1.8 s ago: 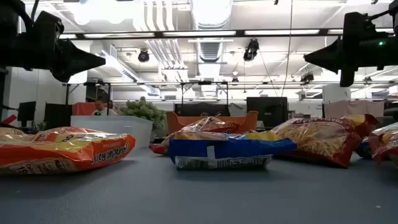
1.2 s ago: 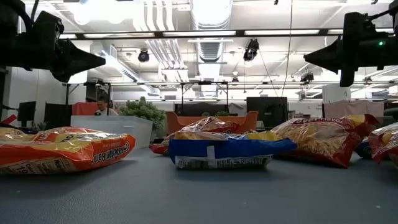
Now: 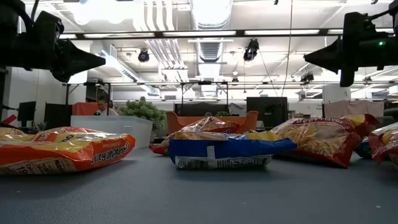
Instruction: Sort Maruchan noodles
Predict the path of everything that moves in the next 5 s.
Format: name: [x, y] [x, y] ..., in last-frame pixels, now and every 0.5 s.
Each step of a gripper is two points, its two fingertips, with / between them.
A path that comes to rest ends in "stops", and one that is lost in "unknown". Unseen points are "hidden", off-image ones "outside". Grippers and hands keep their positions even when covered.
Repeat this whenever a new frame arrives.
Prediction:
robot's left gripper: [105, 64]/[105, 64] [105, 64]/[105, 64] [105, 64]/[105, 64] [105, 64]/[105, 64] [105, 58]/[105, 58] [101, 31]/[101, 31] [102, 23]/[102, 23] [117, 29]/[117, 29] [159, 23]/[159, 23] [210, 47]/[210, 47] [236, 74]/[236, 74]
robot's right gripper: [301, 70]/[301, 71] [301, 70]/[301, 71] [301, 70]/[301, 71] [301, 71]/[301, 71] [301, 70]/[301, 71] [301, 55]/[302, 55] [298, 51]/[298, 52] [292, 42]/[292, 42] [271, 52]/[271, 52] [343, 103]/[343, 104] [355, 113]/[356, 115]

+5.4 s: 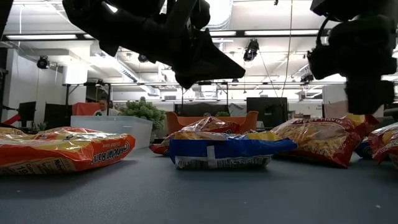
dark red roast beef ramen packet: [318, 140] [318, 140] [317, 139] [311, 132] [299, 118] [303, 125] [307, 132] [310, 138] stops
robot's left gripper: [242, 74]/[242, 74] [243, 72]/[243, 72] [245, 65]/[245, 65] [239, 32]/[239, 32] [193, 2]/[193, 2] outside [213, 27]/[213, 27] [260, 70]/[260, 70] [276, 98]/[276, 98] [280, 122]/[280, 122] [277, 145]/[277, 145]
robot's right gripper: [353, 114]/[358, 126] [311, 123]/[321, 138] [283, 125]/[292, 141] [286, 128]/[289, 133] [273, 81]/[273, 81] [256, 31]/[256, 31] [288, 70]/[288, 70] [330, 101]/[331, 103] [321, 98]/[330, 111] [307, 112]/[320, 131] [290, 122]/[305, 142]

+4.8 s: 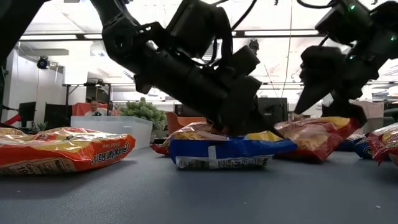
dark red roast beef ramen packet: [310, 138] [306, 138] [307, 137] [299, 115] [287, 96] [258, 85] [229, 75] [205, 75] [198, 115] [192, 124] [188, 123]
robot's left gripper: [279, 141]/[279, 141] [275, 147]/[275, 147] [275, 147]/[275, 147] [275, 146]/[275, 146] [247, 86]/[247, 86] [203, 19]/[203, 19] [151, 28]/[151, 28] [140, 27]/[140, 27] stops
robot's right gripper: [297, 116]/[311, 136] [276, 121]/[289, 143] [274, 134]/[281, 146] [274, 125]/[275, 127] [267, 77]/[267, 78] [251, 27]/[251, 29] [219, 28]/[220, 29] [202, 59]/[204, 59] [196, 94]/[198, 94] [184, 106]/[187, 106] [178, 104]/[184, 103]

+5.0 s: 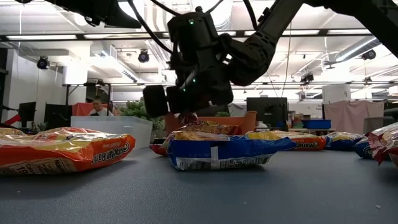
dark red roast beef ramen packet: [188, 123] [184, 119] [182, 116] stops
robot's left gripper: [140, 27]/[140, 27] [140, 27]/[140, 27] [140, 27]/[140, 27] [140, 27]/[140, 27] [144, 17]/[144, 17] [153, 19]/[153, 19] [159, 36]/[159, 36] [84, 98]/[82, 96] [101, 120]/[82, 112] [103, 148]/[84, 141] [90, 149]/[79, 145]
robot's right gripper: [178, 104]/[184, 103] [171, 101]/[183, 100] [156, 92]/[171, 91] [160, 52]/[175, 49] [215, 52]/[224, 54] [266, 56]/[267, 59] outside outside/[277, 0] outside/[277, 2] outside/[277, 5] outside/[276, 7]

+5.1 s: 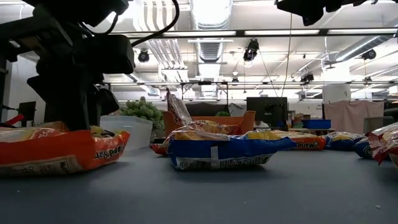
orange chicken ramen packet: [58, 149] [58, 138] [87, 137] [94, 145] [82, 149] [70, 154] [66, 155] [66, 152] [67, 149] [68, 149] [70, 149]
robot's left gripper: [88, 145]/[80, 141] [87, 119]/[87, 119] [103, 71]/[103, 71] [96, 70]/[96, 70] [99, 124]/[99, 124] [95, 120]/[95, 120] [73, 111]/[72, 107] [89, 122]/[103, 90] [77, 145]/[99, 112] [77, 164]/[102, 138] [83, 156]/[95, 143]

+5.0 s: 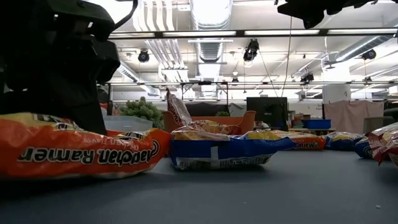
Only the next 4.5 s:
orange chicken ramen packet: [70, 149] [72, 145] [95, 129] [115, 116] [122, 114] [124, 115] [125, 118] [125, 123] [122, 128] [122, 121]
robot's left gripper: [83, 156]/[95, 143] [91, 147]/[94, 143] [99, 137]/[99, 137] [130, 65]/[130, 65] [132, 65]/[132, 65] [131, 70]/[131, 70] [130, 70]/[130, 70] [130, 69]/[130, 69] [128, 65]/[128, 65] [114, 66]/[115, 53]
robot's right gripper: [283, 1]/[277, 11] [283, 1]/[277, 11] [283, 1]/[277, 11] [283, 1]/[277, 11] outside/[274, 12] [227, 43]/[228, 54] [174, 56]/[180, 69] [152, 92]/[161, 101] [152, 98]/[152, 98] [148, 77]/[148, 77]

